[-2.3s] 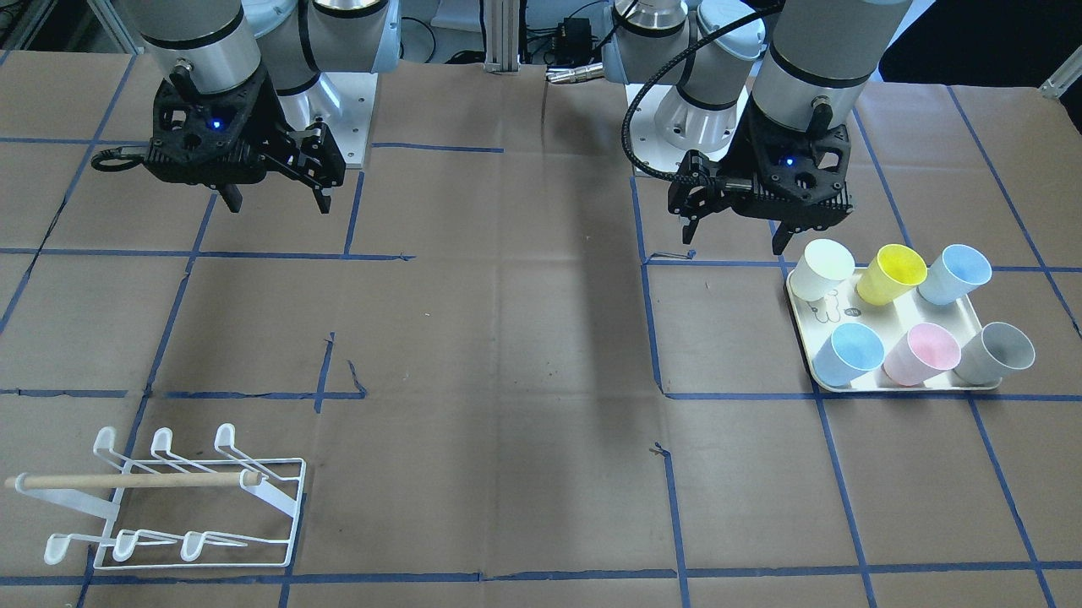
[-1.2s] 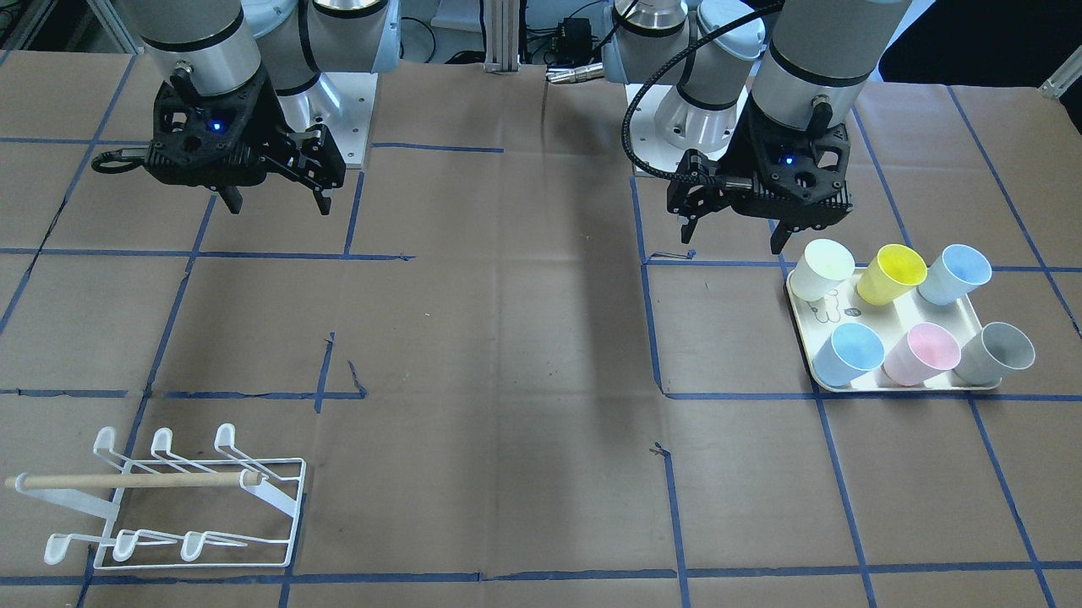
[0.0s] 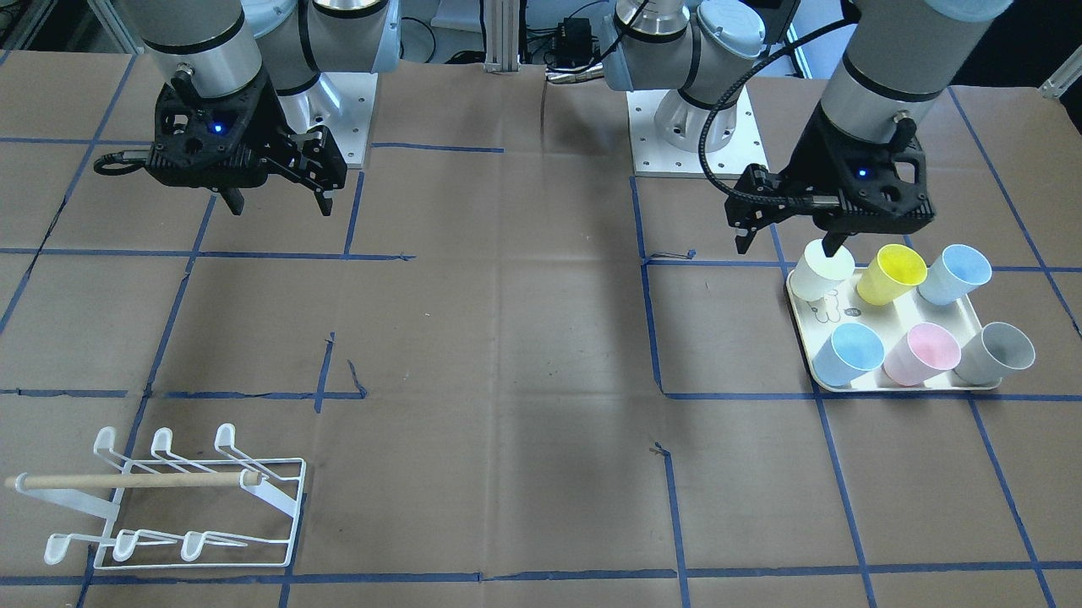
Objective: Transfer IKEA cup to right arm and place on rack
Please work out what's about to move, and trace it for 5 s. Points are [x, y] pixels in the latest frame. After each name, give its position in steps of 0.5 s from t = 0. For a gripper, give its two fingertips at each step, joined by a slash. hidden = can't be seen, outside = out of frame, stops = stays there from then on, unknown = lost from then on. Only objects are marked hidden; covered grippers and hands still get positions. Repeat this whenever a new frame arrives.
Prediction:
light blue cup: [849, 353] [849, 353] [849, 353] [849, 353] [849, 353] [849, 353] [849, 353] [863, 353] [884, 354] [904, 356] [919, 366]
robot's left gripper: [821, 251]/[743, 248] [915, 265]/[838, 265] [949, 306]/[875, 307] [917, 342]/[850, 342] [878, 339]/[819, 341] [852, 337]/[796, 339] [851, 341]/[795, 341] [853, 341]/[812, 341] [842, 344]/[840, 344] [890, 332]/[889, 332] [927, 315]/[925, 314]
robot's right gripper: [326, 209]/[245, 208] [327, 210]/[247, 209] [329, 223]/[248, 223] [354, 261]/[279, 262] [377, 275]/[318, 271] [393, 281]/[346, 281] [396, 271]/[375, 272] [426, 239]/[409, 255] [439, 218]/[421, 243] [435, 209]/[421, 239] [424, 211]/[413, 241]

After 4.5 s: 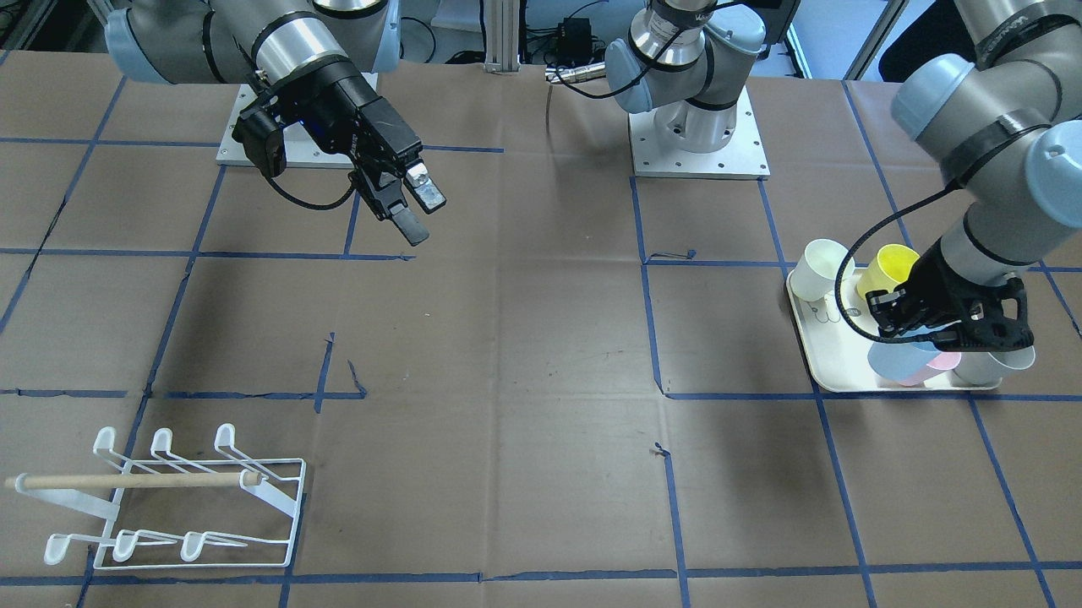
light blue cup: [903, 355] [917, 365] [905, 390] [794, 419] [675, 385] [588, 335] [557, 306] stops
robot's left gripper: [885, 334]/[884, 334] [927, 314]/[925, 314] [886, 364]/[884, 364] [781, 385]/[779, 384] [646, 355]/[645, 353] [579, 297]/[577, 295] [552, 271]/[551, 269] stops
robot's right gripper: [436, 209]/[422, 239] [424, 211]/[413, 241] [422, 211]/[411, 243] [407, 223]/[399, 251] [399, 232]/[409, 248] [406, 234]/[418, 247] [434, 250]/[440, 259] [466, 263]/[463, 272] [495, 281]/[486, 288] [523, 305]/[510, 309] [541, 320]/[524, 323]

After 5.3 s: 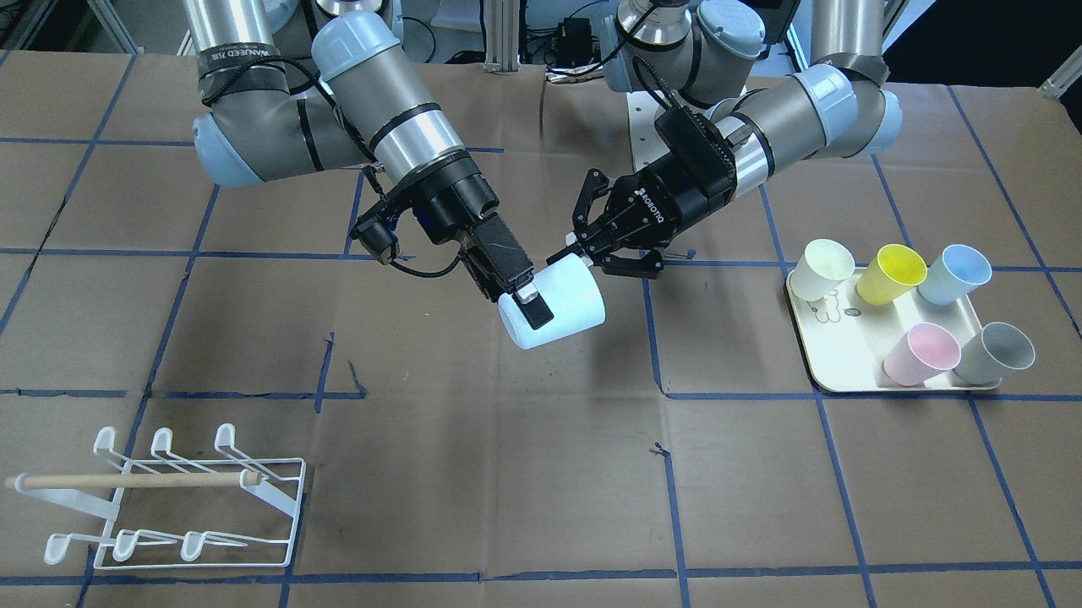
light blue cup: [553, 304] [553, 304] [554, 302] [554, 301] [549, 306] [515, 328] [420, 372] [310, 414] [237, 467] [172, 522] [162, 539]
robot's left gripper: [549, 270]/[548, 269] [549, 270]/[549, 269] [550, 271]/[549, 269] [558, 284]/[545, 264] [592, 302]/[546, 233] [671, 324]/[613, 257] [750, 378]/[677, 325] [819, 415]/[737, 382] [809, 345]/[725, 333] [790, 251]/[709, 252] [787, 226]/[708, 225]
robot's right gripper: [542, 321]/[526, 324] [545, 326]/[530, 328] [547, 328]/[534, 329] [547, 328]/[534, 329] [546, 329]/[533, 330] [512, 353]/[502, 353] [428, 393]/[405, 398] [320, 431]/[276, 439] [241, 479]/[178, 487] [186, 542]/[112, 550] [176, 568]/[105, 573]

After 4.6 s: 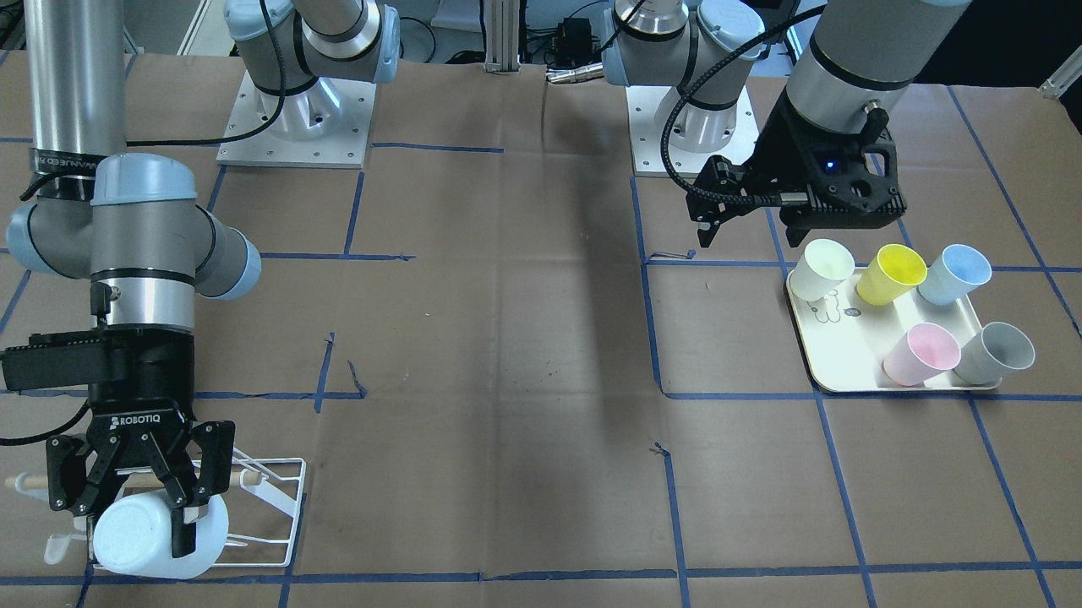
light blue cup: [159, 534] [163, 540] [167, 547] [201, 544] [202, 550] [202, 555] stops
white cup: [822, 269] [822, 269] [822, 269] [822, 269] [822, 269] [822, 269] [822, 269] [822, 269] [822, 269] [837, 274] [894, 276]
robot's left gripper: [787, 242]/[707, 243] [792, 220]/[714, 219] [849, 197]/[781, 194] [874, 206]/[810, 204] [875, 234]/[813, 229] [859, 269]/[802, 264] [843, 271]/[789, 266] [829, 261]/[779, 257] [815, 264]/[791, 262] [815, 265]/[814, 265] [873, 254]/[872, 253]
robot's right gripper: [181, 551]/[106, 558] [176, 569]/[106, 575] [185, 568]/[119, 573] [197, 560]/[124, 565] [202, 554]/[112, 560] [198, 553]/[107, 559] [196, 516]/[101, 525] [279, 405]/[204, 430] [371, 291]/[324, 334] [421, 239]/[404, 279] [398, 225]/[402, 263]

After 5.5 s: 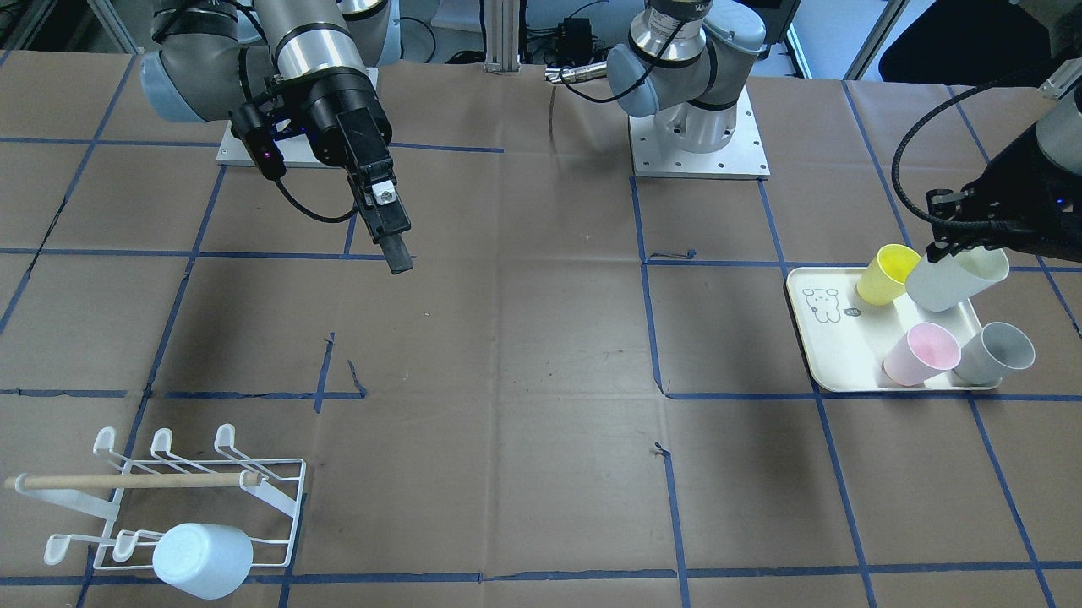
white cup: [957, 277] [915, 335] [819, 351] [724, 367] [624, 366] [591, 340] [561, 314] [551, 306] stops
robot's left gripper: [932, 256]/[929, 256] [894, 314]/[892, 313] [822, 352]/[820, 351] [727, 363]/[725, 360] [621, 329]/[620, 326] [579, 300]/[578, 298] [552, 277]/[551, 275] stops
robot's right gripper: [398, 233]/[403, 268] [398, 233]/[403, 268] [398, 234]/[403, 269] [399, 234]/[404, 269] [399, 234]/[404, 269] [403, 246]/[409, 273] [436, 249]/[445, 266] [463, 248]/[470, 260] [494, 261]/[496, 268] [514, 284]/[512, 288] [526, 311]/[523, 312]

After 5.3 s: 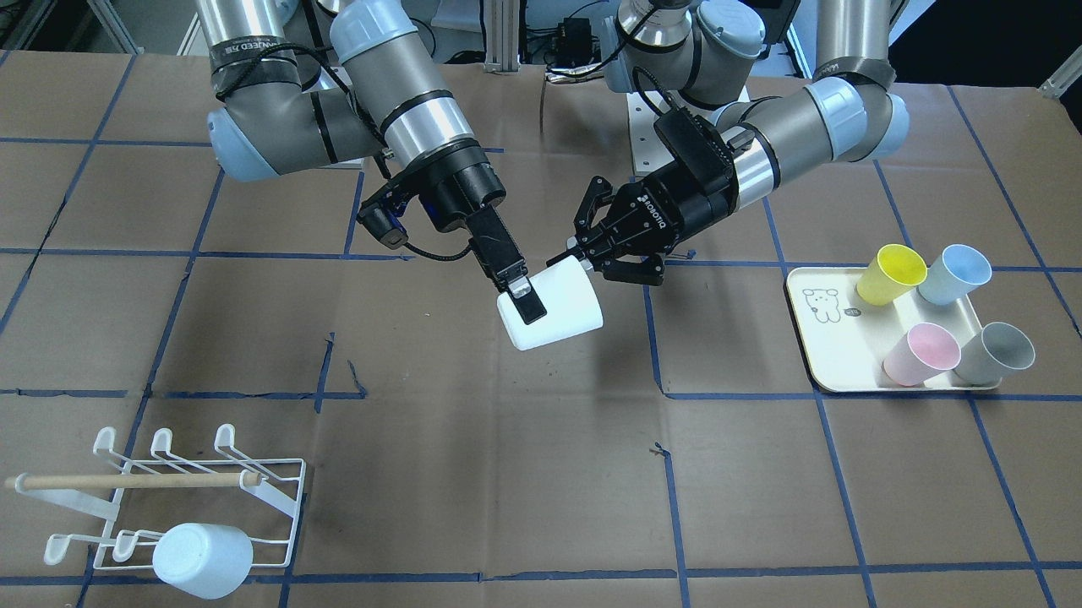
white cup: [549, 306] [549, 306] [550, 305] [551, 305] [551, 304] [552, 302] [542, 307] [498, 332] [395, 370] [237, 418] [79, 466]
robot's left gripper: [549, 274]/[548, 272] [549, 274]/[548, 272] [549, 274]/[548, 272] [549, 273]/[548, 271] [549, 273]/[548, 271] [556, 283]/[544, 262] [581, 297]/[546, 239] [656, 320]/[604, 252] [750, 367]/[681, 304] [822, 414]/[734, 362] [815, 349]/[723, 318]
robot's right gripper: [534, 317]/[530, 316] [537, 318]/[531, 317] [537, 320]/[531, 318] [540, 323]/[535, 322] [543, 324]/[538, 323] [543, 324]/[538, 322] [543, 324]/[537, 322] [520, 340]/[517, 338] [395, 391]/[394, 391] [210, 443]/[192, 442] [77, 483]/[33, 476]

